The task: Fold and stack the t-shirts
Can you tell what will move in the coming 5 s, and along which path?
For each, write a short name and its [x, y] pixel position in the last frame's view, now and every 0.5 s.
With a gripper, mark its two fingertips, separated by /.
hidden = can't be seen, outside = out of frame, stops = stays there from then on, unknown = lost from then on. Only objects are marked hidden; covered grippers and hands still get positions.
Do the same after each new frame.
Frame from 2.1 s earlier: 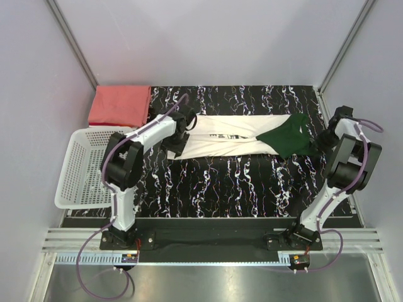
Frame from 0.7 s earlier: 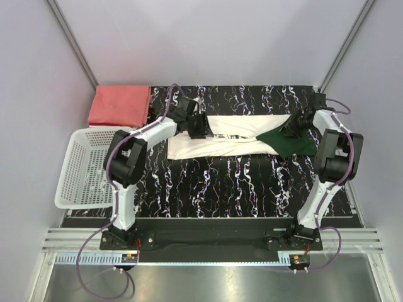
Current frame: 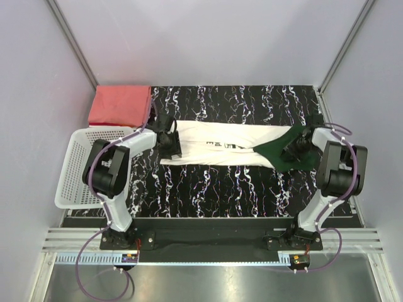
robot's left gripper: [171, 158]/[180, 156] [215, 142]/[225, 143] [263, 167]/[271, 166] [271, 173]/[279, 173] [280, 170]/[288, 169] [277, 174]/[285, 173] [282, 173]/[286, 172] [283, 168]/[283, 168] [277, 151]/[277, 151] [260, 142]/[260, 142] [253, 141]/[255, 141]
robot's right gripper: [282, 156]/[285, 160] [298, 144]/[302, 150] [303, 155]/[307, 161] [303, 157]/[307, 163] [306, 158]/[310, 163] [306, 157]/[310, 163] [307, 157]/[310, 161] [309, 154]/[309, 154] [308, 139]/[308, 139] [296, 131]/[296, 131] [288, 118]/[288, 118]

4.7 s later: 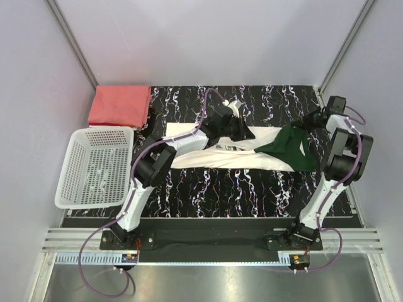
robot's left gripper: [254, 137]/[255, 137] [253, 143]/[259, 142] [254, 139]/[262, 138] [258, 136]/[266, 135] [267, 148]/[273, 142] [262, 138]/[266, 133] [255, 138]/[261, 134] [243, 130]/[252, 128] [218, 133]/[227, 133] [213, 142]/[222, 143] [212, 141]/[221, 143]
robot's right gripper: [292, 122]/[292, 122] [287, 118]/[287, 118] [282, 110]/[282, 110] [284, 114]/[284, 114] [282, 125]/[282, 125] [286, 119]/[286, 119] [288, 120]/[288, 120] [287, 119]/[290, 123] [272, 138]/[275, 142] stops

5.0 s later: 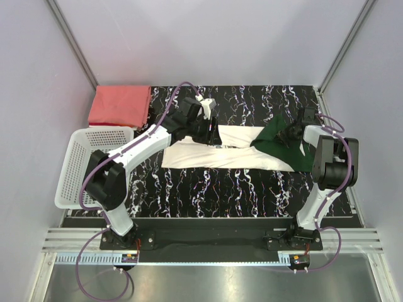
white and green t-shirt: [241, 146] [241, 146] [241, 146] [241, 146] [240, 146] [239, 147] [239, 147] [239, 147] [239, 147] [236, 141] [236, 134]
robot's left gripper: [212, 141]/[221, 143] [211, 140]/[221, 142] [211, 140]/[221, 142] [211, 139]/[220, 141] [211, 139]/[220, 141] [211, 137]/[220, 139] [211, 137]/[220, 139] [208, 144]/[218, 145] [188, 158]/[198, 157] stops
robot's right gripper: [274, 139]/[275, 140] [275, 139]/[277, 141] [275, 140]/[277, 142] [276, 141]/[276, 141] [276, 141]/[276, 141] [268, 145]/[268, 145] [266, 150]/[266, 150] [274, 136]/[274, 136] [280, 140]/[280, 140] [276, 126]/[276, 126] [270, 115]/[270, 116]

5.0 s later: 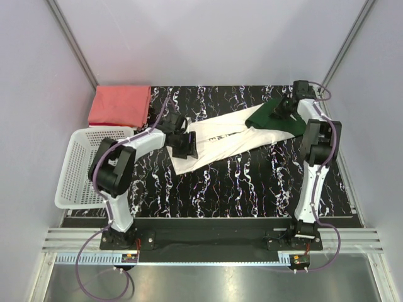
white and green t-shirt: [236, 133] [234, 143] [232, 153] [234, 152] stops
robot's left gripper: [187, 157]/[198, 157] [187, 178]/[197, 177] [216, 189]/[227, 191] [193, 160]/[204, 160] [190, 146]/[200, 147] stops
robot's right gripper: [270, 115]/[271, 116] [286, 112]/[288, 114] [279, 138]/[280, 139] [279, 122]/[280, 123] [268, 108]/[271, 111] [256, 117]/[260, 119] [256, 119]/[261, 122] [258, 123]/[258, 123] [259, 123]/[259, 123] [261, 125]/[261, 125] [260, 125]/[263, 127]

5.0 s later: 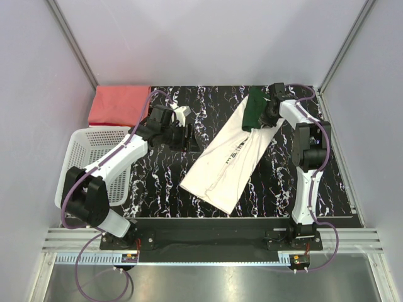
white and green t-shirt: [235, 151] [235, 151] [235, 151] [235, 151] [235, 151] [235, 151] [235, 151] [236, 151] [239, 149] [243, 148] [243, 147]
robot's left gripper: [190, 149]/[200, 150] [190, 151]/[200, 152] [190, 151]/[200, 152] [189, 151]/[200, 152] [190, 152]/[200, 153] [190, 152]/[201, 153] [190, 152]/[200, 153] [189, 162]/[200, 162] [190, 176]/[199, 176] [197, 192]/[206, 192] [196, 180]/[206, 180]
robot's right gripper: [260, 125]/[263, 127] [262, 98]/[266, 100] [261, 104]/[263, 105] [261, 106]/[261, 106] [263, 104]/[263, 104] [266, 104]/[266, 104] [266, 106]/[268, 107] [269, 104]/[272, 107] [279, 125]/[281, 126] [275, 110]/[276, 111] [278, 113]/[281, 115]

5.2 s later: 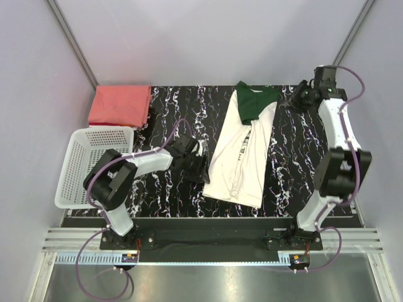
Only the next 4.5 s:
white and green t-shirt: [244, 147] [240, 160] [240, 161] [239, 161] [238, 160] [238, 160] [238, 160] [238, 160] [234, 157] [228, 153]
robot's left gripper: [201, 182]/[209, 182] [208, 206]/[208, 206] [200, 199]/[209, 200] [182, 171]/[192, 172] [182, 173]/[192, 174] [204, 132]/[213, 132] [213, 131]/[220, 131] [217, 129]/[218, 128] [214, 126]/[214, 126] [203, 123]/[203, 123]
robot's right gripper: [282, 105]/[286, 108] [258, 126]/[259, 127] [228, 133]/[228, 133] [215, 124]/[215, 124] [207, 121]/[208, 121] [237, 106]/[242, 108] [254, 120]/[259, 121] [255, 117]/[260, 119] [256, 117]/[261, 119] [255, 124]/[260, 126]

